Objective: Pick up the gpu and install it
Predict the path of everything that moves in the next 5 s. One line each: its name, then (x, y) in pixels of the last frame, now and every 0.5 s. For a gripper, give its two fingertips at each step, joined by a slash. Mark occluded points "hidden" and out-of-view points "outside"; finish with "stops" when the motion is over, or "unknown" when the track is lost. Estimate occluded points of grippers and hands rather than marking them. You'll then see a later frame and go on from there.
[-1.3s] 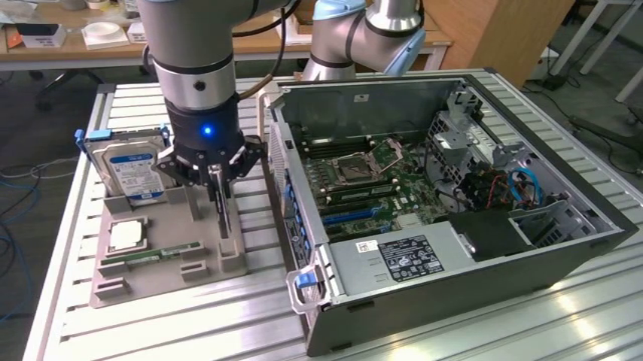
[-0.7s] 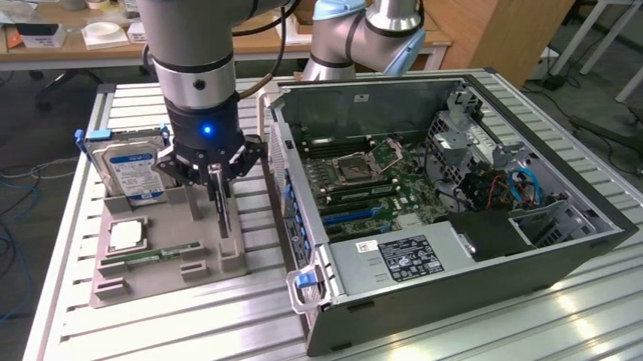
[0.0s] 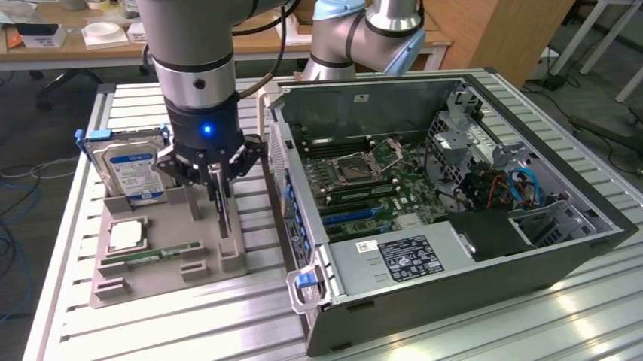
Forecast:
black graphics card: (220, 193) (219, 191) (219, 188) (218, 184) (217, 179) (217, 176) (216, 173) (216, 169) (215, 164) stops
gripper: (226, 195)/(214, 197) (226, 194)/(214, 196) (225, 191)/(213, 193) (225, 187)/(212, 190) (224, 183)/(211, 186) (223, 180)/(211, 182) (223, 177)/(210, 180) (222, 174)/(210, 176) (222, 169)/(209, 171) stops

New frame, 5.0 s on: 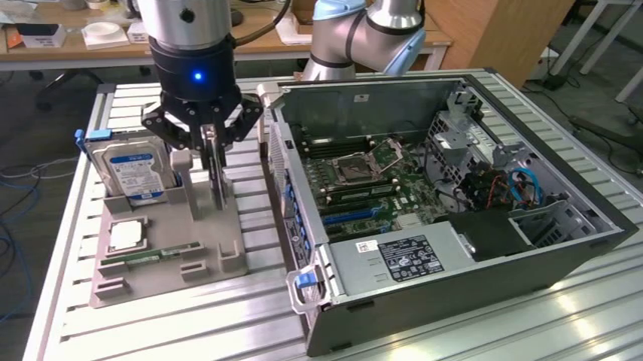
black graphics card: (214, 160) (214, 160) (214, 160) (214, 160) (213, 158) (212, 155) (212, 151) (211, 146) (210, 141) (209, 135) (208, 129)
gripper: (221, 164)/(208, 166) (221, 164)/(208, 166) (221, 164)/(208, 166) (222, 168)/(209, 170) (222, 166)/(208, 168) (221, 162)/(207, 164) (220, 158)/(206, 160) (220, 154)/(206, 155) (219, 148)/(205, 150) (218, 142)/(203, 144) (217, 136)/(202, 138)

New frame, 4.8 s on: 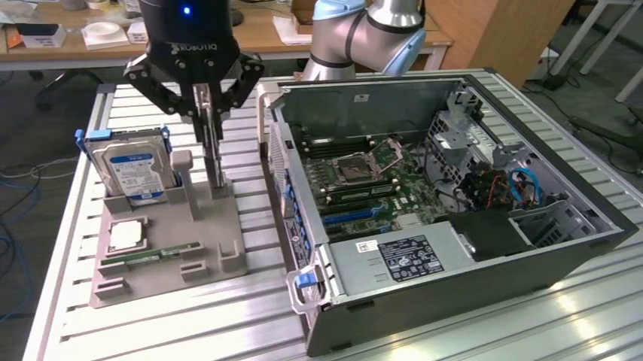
black graphics card: (208, 131) (207, 126) (206, 120) (205, 115) (205, 113) (206, 112) (218, 111) (230, 110) (241, 109) (252, 108) (263, 107)
gripper: (217, 138)/(203, 140) (216, 133)/(201, 135) (215, 127)/(200, 129) (214, 122)/(199, 124) (214, 119)/(199, 121) (216, 119)/(200, 120) (226, 117)/(211, 119) (237, 116)/(222, 118) (247, 115)/(233, 117) (257, 115)/(242, 116) (267, 114)/(252, 115)

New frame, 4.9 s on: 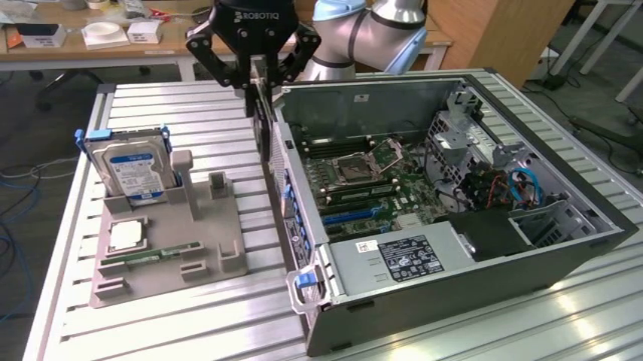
black graphics card: (260, 107) (272, 107) (285, 106) (296, 105) (302, 105) (309, 105) (317, 105) (325, 104) (336, 104) (346, 103) (356, 102)
gripper: (265, 114)/(250, 115) (275, 113)/(261, 114) (286, 112)/(272, 113) (297, 111)/(283, 112) (304, 110)/(291, 112) (311, 110)/(298, 111) (318, 109)/(305, 110) (327, 108)/(314, 110) (336, 108)/(323, 109) (344, 107)/(332, 108) (354, 106)/(342, 108)

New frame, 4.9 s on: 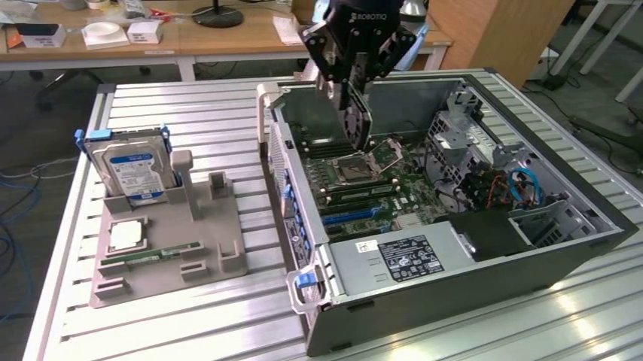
black graphics card: (354, 102) (363, 102) (372, 102) (381, 101) (391, 100) (400, 100) (410, 100) (420, 100) (431, 99) stops
gripper: (352, 106)/(340, 108) (362, 106)/(350, 107) (370, 105)/(358, 106) (380, 104)/(368, 106) (390, 104)/(379, 105) (399, 103)/(388, 104) (410, 102)/(399, 104) (419, 102)/(408, 103) (437, 101)/(427, 102) stops

